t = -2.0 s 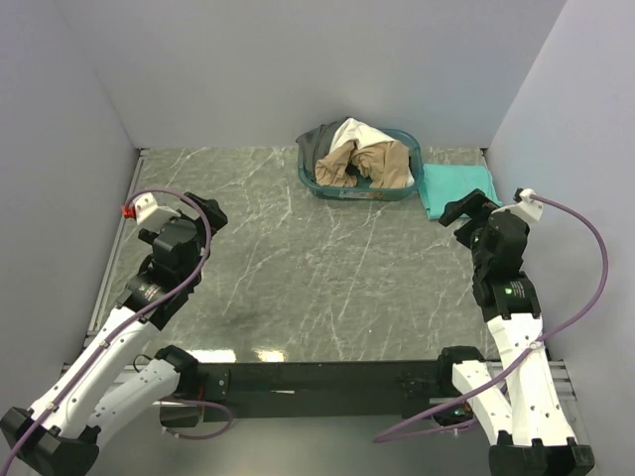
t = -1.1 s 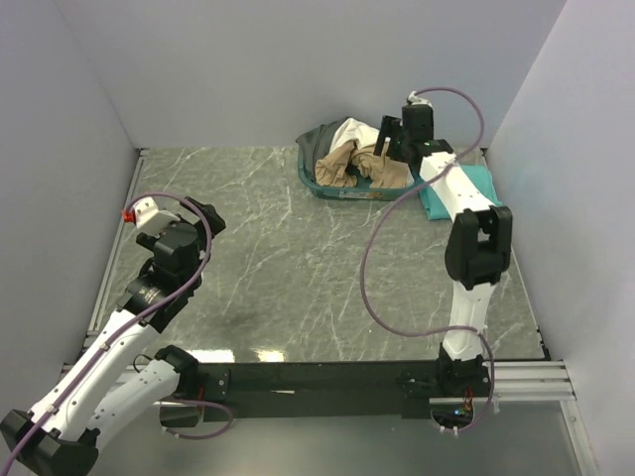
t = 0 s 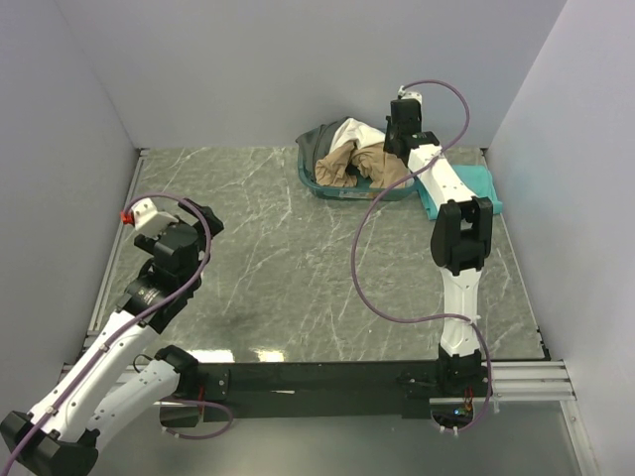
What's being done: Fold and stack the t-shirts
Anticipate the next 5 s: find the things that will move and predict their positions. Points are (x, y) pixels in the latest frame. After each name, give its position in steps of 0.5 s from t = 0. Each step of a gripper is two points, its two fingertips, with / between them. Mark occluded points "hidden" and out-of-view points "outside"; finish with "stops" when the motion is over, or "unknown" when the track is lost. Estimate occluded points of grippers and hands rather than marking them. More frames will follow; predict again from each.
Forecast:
tan t-shirt: (365, 165) (366, 163) (385, 151) (395, 149) (332, 178) (327, 263) (332, 290) (332, 289) (330, 287) (320, 269) (309, 214)
robot's left gripper: (178, 231)/(207, 208) (175, 231)/(205, 208) (174, 231)/(203, 208) (177, 231)/(206, 208) (184, 231)/(213, 209) (191, 247)/(217, 222) (246, 286)/(274, 270) (274, 315)/(302, 309) (285, 325)/(290, 325) (257, 256)/(257, 256) (184, 153)/(184, 153)
robot's right gripper: (393, 145)/(393, 145) (398, 130)/(398, 130) (439, 41)/(439, 41) outside outside (336, 131)/(336, 131) (406, 224)/(406, 224) (421, 235)/(421, 235) (421, 234)/(421, 234) (428, 216)/(428, 216) (482, 147)/(482, 147)

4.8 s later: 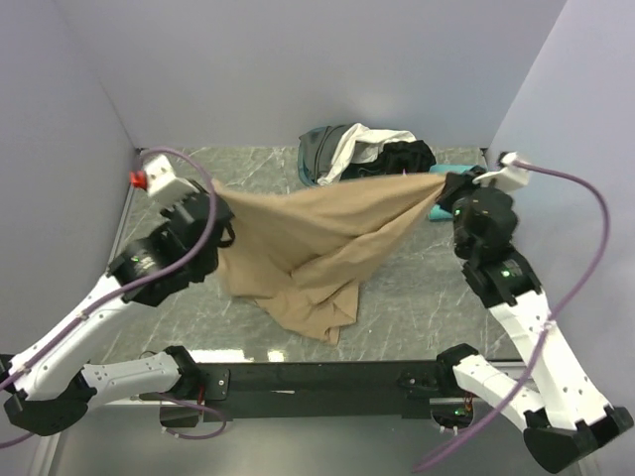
tan t-shirt: (308, 243) (310, 182) (313, 206) (308, 268) (291, 293) (284, 299) stops
robot's left gripper: (214, 194)/(214, 194) (125, 111)/(125, 111) (36, 75)/(36, 75) (186, 134)/(209, 124) (207, 208)/(240, 195) (201, 241)/(230, 224) (189, 263)/(215, 241) (195, 261)/(220, 241) (195, 252)/(222, 234) (196, 252)/(223, 233) (197, 258)/(223, 239)
robot's right gripper: (452, 172)/(452, 172) (530, 131)/(530, 131) (586, 146)/(586, 146) (445, 155)/(445, 155) (401, 208)/(425, 217) (369, 237)/(395, 245) (366, 243)/(393, 250) (383, 233)/(406, 240) (397, 231)/(416, 236) (366, 247)/(387, 250) (365, 261)/(386, 263)

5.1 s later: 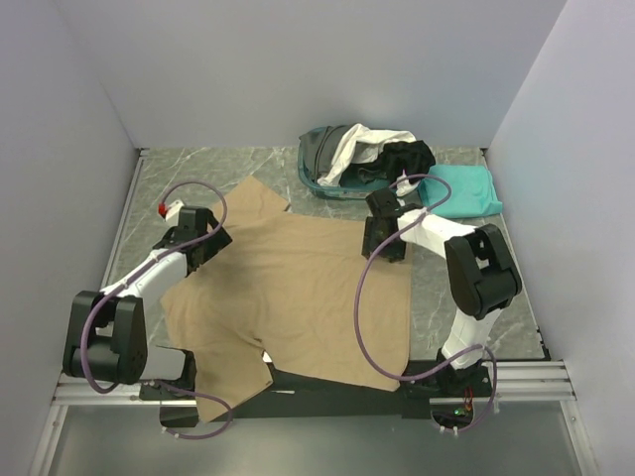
robot's left gripper: (197, 259)/(223, 240) (200, 262)/(227, 244) (200, 250)/(227, 232) (202, 250)/(229, 233) (204, 239)/(230, 223) (204, 223)/(231, 206) (202, 250)/(228, 231) (201, 250)/(227, 230) (201, 251)/(227, 232) (202, 251)/(228, 233) (198, 254)/(223, 232)
robot's right gripper: (369, 257)/(390, 260) (379, 251)/(402, 254) (387, 236)/(413, 242) (389, 229)/(409, 233) (390, 222)/(415, 224) (396, 207)/(422, 211) (389, 247)/(416, 255) (393, 239)/(413, 244) (391, 229)/(410, 234) (393, 226)/(413, 230) (398, 223)/(420, 229)

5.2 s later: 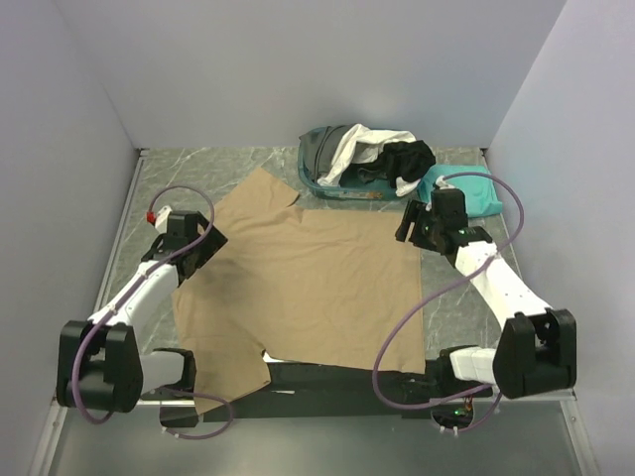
tan t-shirt: (291, 286) (291, 286) (291, 286) (291, 284) (292, 279) (293, 272) (293, 272) (294, 267) (297, 259) stops
robot's left gripper: (197, 262)/(221, 239) (192, 278)/(214, 252) (194, 296)/(215, 269) (201, 296)/(222, 270) (205, 279)/(226, 255) (208, 262)/(230, 239) (204, 267)/(226, 242) (211, 289)/(234, 266) (215, 263)/(238, 241) (206, 266)/(230, 242) (223, 314)/(248, 291)
robot's right gripper: (397, 233)/(421, 240) (400, 239)/(426, 247) (397, 257)/(422, 265) (387, 262)/(412, 272) (388, 249)/(414, 258) (390, 244)/(416, 252) (392, 252)/(418, 261) (380, 267)/(407, 274) (388, 254)/(413, 261) (390, 248)/(416, 256) (397, 240)/(422, 252)

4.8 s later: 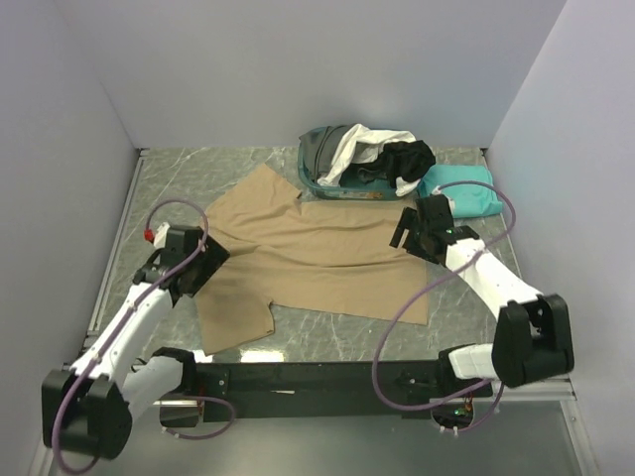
tan t-shirt: (298, 257) (298, 257) (299, 256) (299, 255) (299, 255) (299, 255) (299, 257) (303, 264) (303, 263) (309, 256) (311, 250)
robot's left gripper: (204, 281)/(227, 255) (223, 341)/(249, 316) (222, 343)/(236, 326) (225, 333)/(225, 333) (225, 326)/(225, 326) (223, 318)/(223, 318) (219, 313)/(219, 313) (215, 316)/(215, 316) (215, 304)/(215, 304) (232, 259)/(232, 259) (235, 235)/(235, 235)
robot's right gripper: (395, 243)/(420, 253) (397, 239)/(423, 252) (396, 244)/(422, 256) (399, 260)/(424, 273) (400, 298)/(424, 313) (405, 316)/(413, 321) (418, 314)/(418, 314) (434, 321)/(434, 321) (433, 319)/(433, 319) (427, 294)/(427, 294) (423, 270)/(423, 270)

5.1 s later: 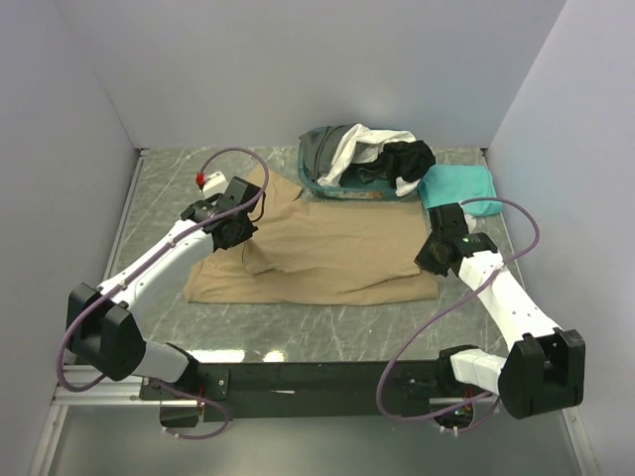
robot's left gripper: (240, 233)/(241, 233) (242, 228)/(245, 226) (233, 234)/(261, 216) (251, 262)/(270, 250) (249, 267)/(264, 257) (246, 271)/(256, 264) (252, 267)/(252, 267) (265, 249)/(265, 249) (273, 233)/(274, 232) (255, 230)/(286, 219) (228, 265)/(255, 248)
robot's right gripper: (422, 265)/(422, 265) (418, 254)/(427, 259) (398, 235)/(423, 249) (382, 251)/(405, 262) (383, 254)/(406, 266) (384, 255)/(408, 266) (386, 257)/(410, 269) (388, 257)/(412, 269) (389, 259)/(413, 271) (390, 257)/(415, 268) (380, 260)/(406, 270)

